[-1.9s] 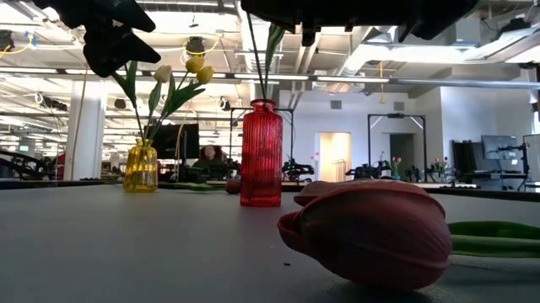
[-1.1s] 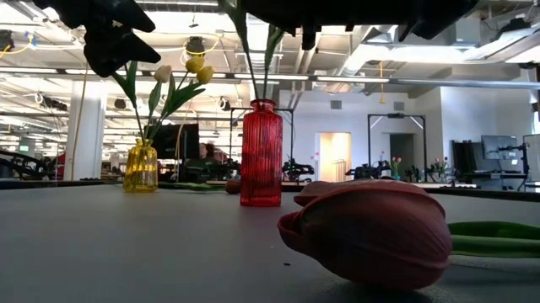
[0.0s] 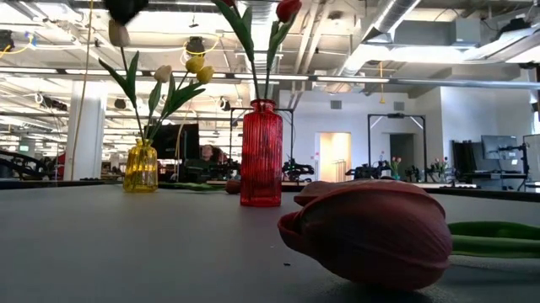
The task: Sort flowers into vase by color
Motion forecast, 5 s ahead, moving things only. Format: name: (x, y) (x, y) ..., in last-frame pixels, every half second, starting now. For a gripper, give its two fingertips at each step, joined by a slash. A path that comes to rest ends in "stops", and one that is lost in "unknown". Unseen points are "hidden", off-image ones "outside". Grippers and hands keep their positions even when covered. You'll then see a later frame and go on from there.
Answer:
robot's left gripper: (174, 3)/outside outside (172, 28)/(182, 23) (160, 83)/(173, 80) (153, 118)/(166, 117) (139, 144)/(152, 146) (143, 143)/(153, 146) (142, 147)/(149, 153) (143, 148)/(148, 153) (145, 169)/(148, 173) (168, 175)/(166, 176)

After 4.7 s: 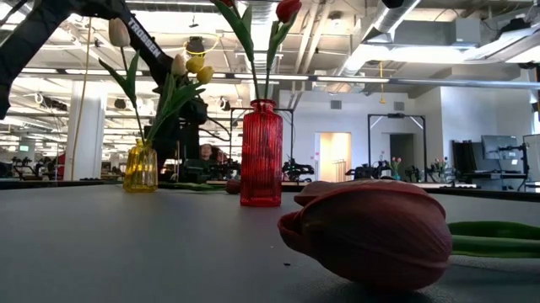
pinkish-red tulip: (192, 186) (192, 186) (192, 186) (192, 186) (195, 181) (215, 157) (235, 133) hidden hidden hidden hidden
yellow tulip: (166, 114) (168, 113) (168, 111) (166, 106) stops
yellow tulip: (170, 118) (172, 116) (173, 114) (171, 109) stops
robot's left gripper: (154, 172)/(155, 175) (177, 174)/(174, 176) (198, 176)/(192, 175) (205, 175)/(197, 176) (202, 189)/(192, 189) (201, 187)/(200, 187) (232, 156)/(232, 156) (262, 78)/(262, 78) outside outside outside

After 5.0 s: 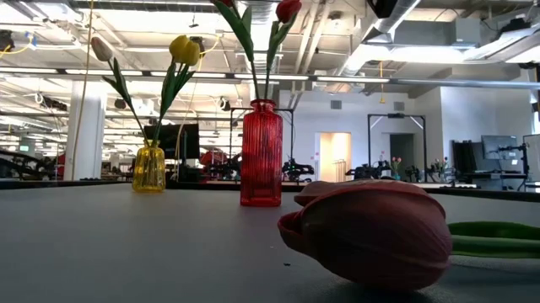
pinkish-red tulip: hidden hidden hidden (271, 26) (266, 48) (265, 55) (262, 65) (264, 59) (266, 55) (265, 53) (262, 51)

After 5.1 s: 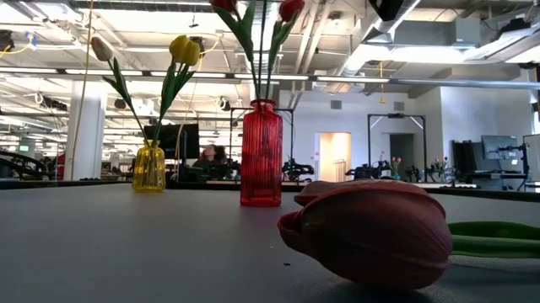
pinkish-red tulip: (262, 51) hidden (259, 19) (266, 26) (270, 47) (261, 49) (258, 56) (263, 76) (264, 89) (269, 93) (269, 94)
robot's left gripper: outside outside outside outside outside outside outside outside (276, 23)/(276, 23) (280, 26)/(280, 26) (278, 31)/(281, 25)

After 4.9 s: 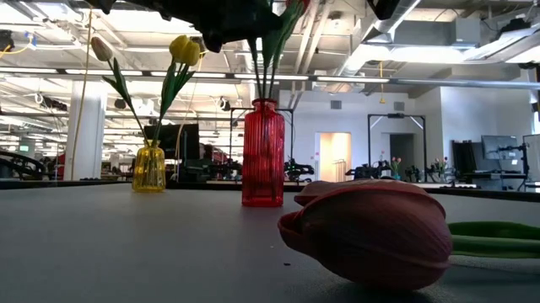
dusky pink tulip: (397, 235) (397, 235) (397, 235) (397, 235) (397, 235) (397, 235) (397, 235) (397, 235) (397, 235) (435, 160) (498, 35)
robot's left gripper: (279, 30)/(281, 25) (278, 34)/(281, 23) (267, 42)/(270, 33) (256, 42)/(252, 29) (204, 58)/(191, 46) (185, 71)/(167, 62) (187, 69)/(166, 61) (190, 68)/(171, 59) (191, 70)/(174, 63) (188, 72)/(172, 65) (196, 55)/(184, 48)

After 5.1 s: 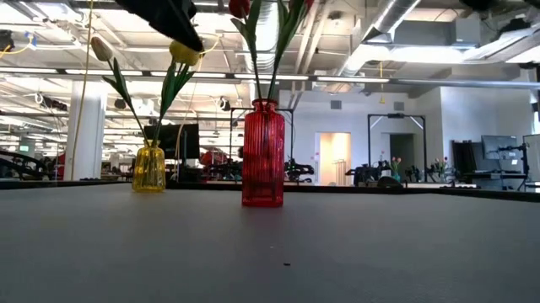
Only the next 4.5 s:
robot's left gripper: (198, 50)/(187, 42) outside outside outside outside outside outside outside outside outside
robot's right gripper: (511, 0)/(511, 0) outside outside outside outside outside outside outside outside outside

